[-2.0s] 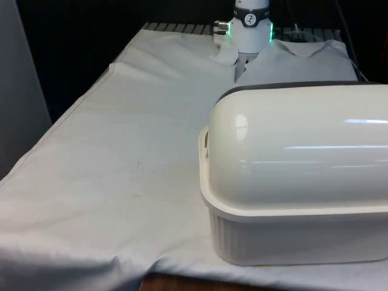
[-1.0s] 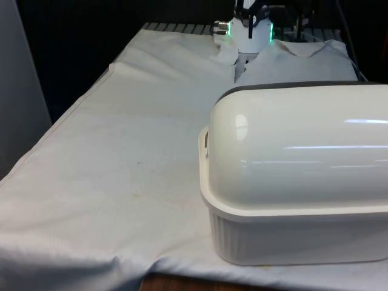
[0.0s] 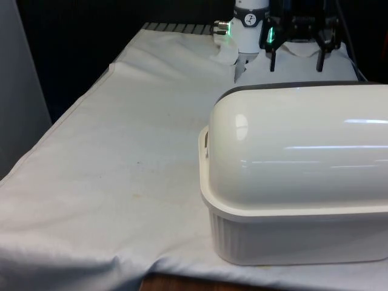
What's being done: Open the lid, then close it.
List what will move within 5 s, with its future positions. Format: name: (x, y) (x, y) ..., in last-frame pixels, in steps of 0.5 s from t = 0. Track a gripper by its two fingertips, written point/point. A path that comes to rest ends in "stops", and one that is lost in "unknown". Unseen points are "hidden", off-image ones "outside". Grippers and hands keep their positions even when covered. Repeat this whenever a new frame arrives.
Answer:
translucent gray box lid: (301, 112) (301, 112) (301, 112) (301, 112) (301, 112) (301, 112) (301, 112) (302, 113) (304, 112) (306, 112) (309, 112)
black two-finger gripper: (272, 71)/(319, 71) (263, 88)/(310, 87) (259, 102)/(302, 100) (270, 104)/(294, 103) (281, 107)/(287, 107) (286, 106)/(291, 106) (288, 108)/(293, 108) (290, 106)/(295, 106) (295, 96)/(299, 96) (299, 88)/(304, 88) (304, 82)/(309, 82)

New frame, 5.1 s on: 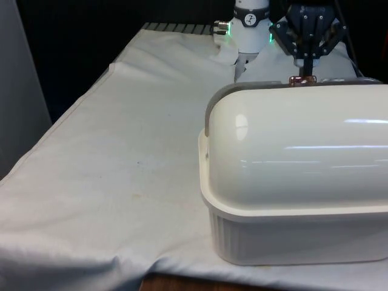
translucent gray box lid: (310, 112) (313, 114) (314, 116) (316, 119) stops
black two-finger gripper: (305, 81)/(310, 81) (309, 76)/(314, 76) (317, 56)/(323, 56) (326, 36)/(332, 36) (331, 24)/(337, 24) outside outside outside (299, 16)/(373, 19) (316, 37)/(360, 39) (333, 54)/(342, 54)

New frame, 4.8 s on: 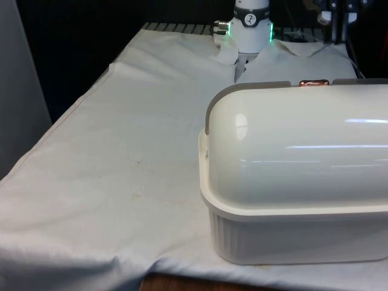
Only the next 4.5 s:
translucent gray box lid: (317, 120) (317, 120) (317, 120) (314, 117) (311, 114) (308, 112) (304, 112) stops
black two-finger gripper: (334, 43)/(344, 43) (332, 70)/(338, 70) (330, 83)/(336, 83) (326, 84)/(331, 84) (321, 85)/(326, 85) (314, 88)/(319, 88) (310, 96)/(315, 96) (307, 101)/(312, 101) (302, 94)/(307, 94) (298, 86)/(303, 86)

